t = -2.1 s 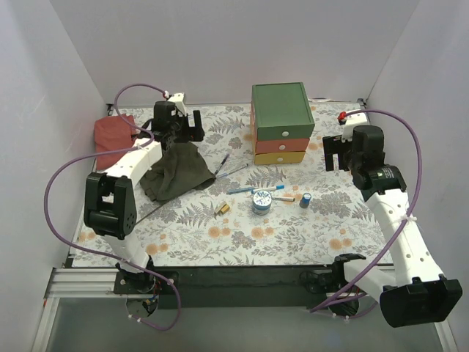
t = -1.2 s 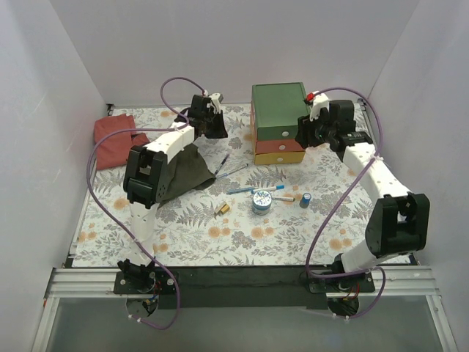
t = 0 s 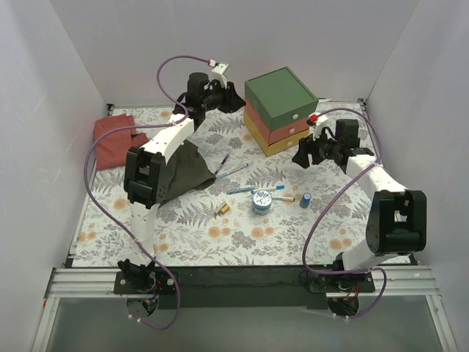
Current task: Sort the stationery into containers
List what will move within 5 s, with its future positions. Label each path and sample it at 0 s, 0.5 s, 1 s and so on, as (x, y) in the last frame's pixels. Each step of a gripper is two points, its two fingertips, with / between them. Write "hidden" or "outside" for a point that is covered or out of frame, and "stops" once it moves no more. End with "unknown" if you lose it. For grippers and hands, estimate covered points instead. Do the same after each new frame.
robot's left gripper: (242, 103)/(246, 104) (233, 72)/(245, 75) (214, 79)/(226, 78) (220, 100)/(231, 99) (221, 99)/(231, 97) (220, 102)/(230, 100) (221, 105)/(229, 102) (224, 104)/(232, 102) (228, 99)/(237, 97) (222, 114)/(232, 112) (222, 113)/(232, 112)
robot's right gripper: (293, 158)/(305, 150) (291, 151)/(300, 147) (285, 151)/(295, 148) (286, 143)/(296, 140) (285, 142)/(293, 140) (286, 138)/(294, 136) (286, 142)/(300, 140) (284, 134)/(295, 139) (295, 140)/(300, 149) (294, 136)/(296, 144) (288, 131)/(289, 140)

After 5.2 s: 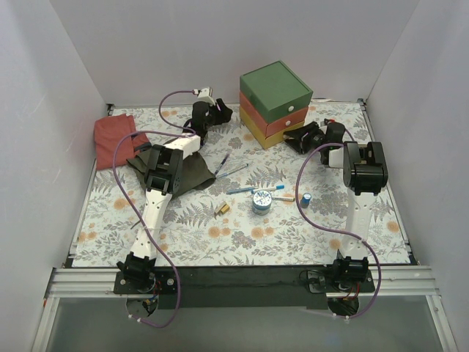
yellow drawer: (273, 126) (273, 126) (273, 126) (273, 126) (273, 126) (273, 126) (275, 131) (279, 139) (282, 146) stops
robot's left gripper: (221, 113)/(231, 111) (221, 115)/(231, 114) (221, 116)/(231, 115) (222, 116)/(232, 115) (223, 112)/(233, 111) (223, 112)/(233, 111) (223, 112)/(233, 111) (223, 116)/(232, 116) (222, 117)/(232, 117) (218, 119)/(229, 118) (205, 110)/(216, 111)
robot's right gripper: (286, 132)/(286, 139) (286, 133)/(286, 137) (288, 143)/(289, 149) (287, 130)/(287, 138) (286, 132)/(286, 137) (285, 132)/(285, 135) (285, 139)/(285, 142) (290, 152)/(290, 154) (292, 156)/(290, 164) (299, 149)/(296, 162) (303, 127)/(316, 123)

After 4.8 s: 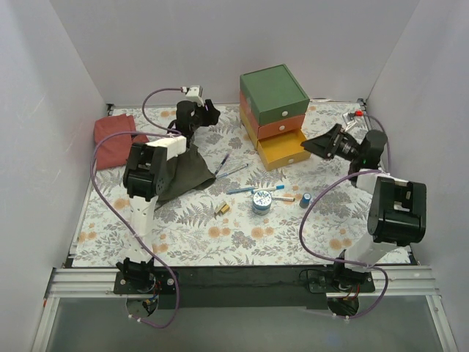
blue and white round jar: (262, 202) (262, 202) (262, 202) (262, 202) (262, 202) (262, 202) (262, 202) (261, 203) (261, 193) (268, 162) (277, 144)
robot's left gripper: (210, 113)/(220, 113) (197, 114)/(211, 116) (192, 148)/(207, 153) (188, 155)/(206, 163) (191, 145)/(212, 148) (191, 153)/(212, 153) stops
robot's right gripper: (302, 141)/(305, 145) (310, 140)/(328, 129) (286, 186)/(293, 160) (261, 191)/(263, 166) (259, 201)/(257, 177) (262, 209)/(258, 186) (261, 209)/(258, 187) (262, 212)/(258, 190) (261, 208)/(259, 192) (266, 153)/(269, 136) (275, 147)/(280, 132)

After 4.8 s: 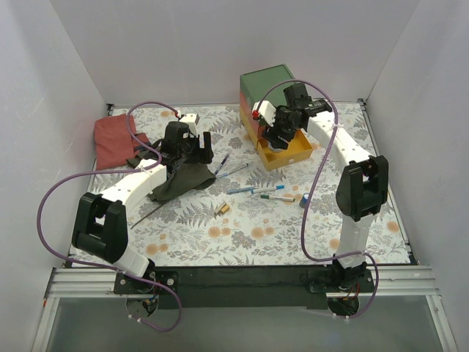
robot's right gripper: (273, 146)/(277, 130) (276, 149)/(281, 135) (274, 153)/(279, 139) (274, 153)/(279, 139) (278, 149)/(284, 137) (274, 152)/(284, 136) (270, 153)/(281, 138) (270, 155)/(283, 142) (271, 153)/(286, 142) (269, 152)/(285, 142) (272, 150)/(289, 140)

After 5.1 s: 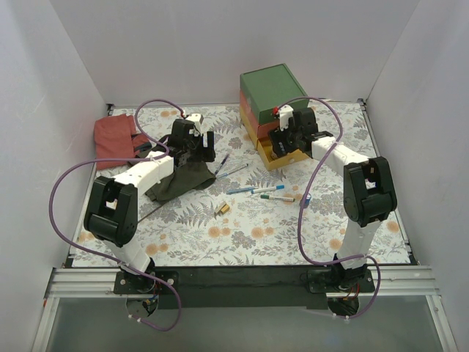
green, orange and yellow drawer unit: (273, 106) (273, 106) (273, 106) (273, 106) (273, 106) (273, 106) (273, 106) (271, 103) (266, 98) (260, 95) (255, 95)
yellow drawer: (282, 146) (282, 146) (282, 146) (283, 147) (283, 147) (283, 147) (283, 147) (276, 133) (269, 127) (259, 122) (254, 117)
blue and white round jar: (281, 147) (289, 145) (282, 145) (277, 151) (278, 152) (278, 153) (277, 153) (270, 138) (264, 131) (251, 125) hidden
robot's right gripper: (275, 150)/(290, 141) (289, 144)/(303, 138) (284, 148)/(293, 145) (282, 150)/(293, 148) (284, 142)/(295, 139) (278, 163)/(278, 163) (282, 167)/(282, 167) (280, 143)/(280, 143) (277, 147)/(277, 147) (261, 132)/(261, 132) (256, 126)/(256, 126)

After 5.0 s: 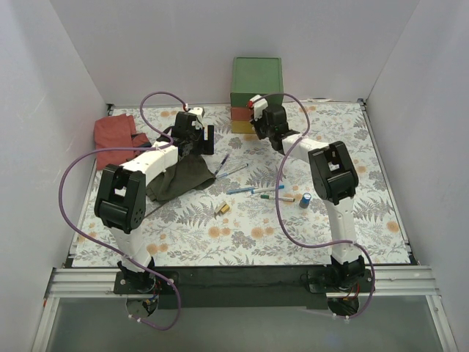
green, orange and yellow drawer unit: (255, 95) (255, 96) (255, 96) (257, 96) (261, 100) (267, 108) (273, 120) stops
yellow drawer: (254, 117) (253, 118) (253, 118) (255, 118) (259, 122) (265, 130) (271, 141) stops
robot's left gripper: (193, 148)/(213, 149) (199, 125)/(202, 125) (218, 106)/(219, 106) (231, 106)/(233, 106) (235, 118)/(236, 118) (243, 131)/(244, 131) (236, 143)/(250, 145) (207, 150)/(223, 152) stops
robot's right gripper: (256, 126)/(256, 126) (272, 120)/(290, 113) (290, 109)/(306, 109) (281, 104)/(296, 104) (282, 122)/(296, 122) (291, 132)/(305, 131) (299, 148)/(316, 147) (276, 174)/(292, 170) (271, 156)/(284, 153) (270, 148)/(280, 147) (273, 147)/(280, 147)

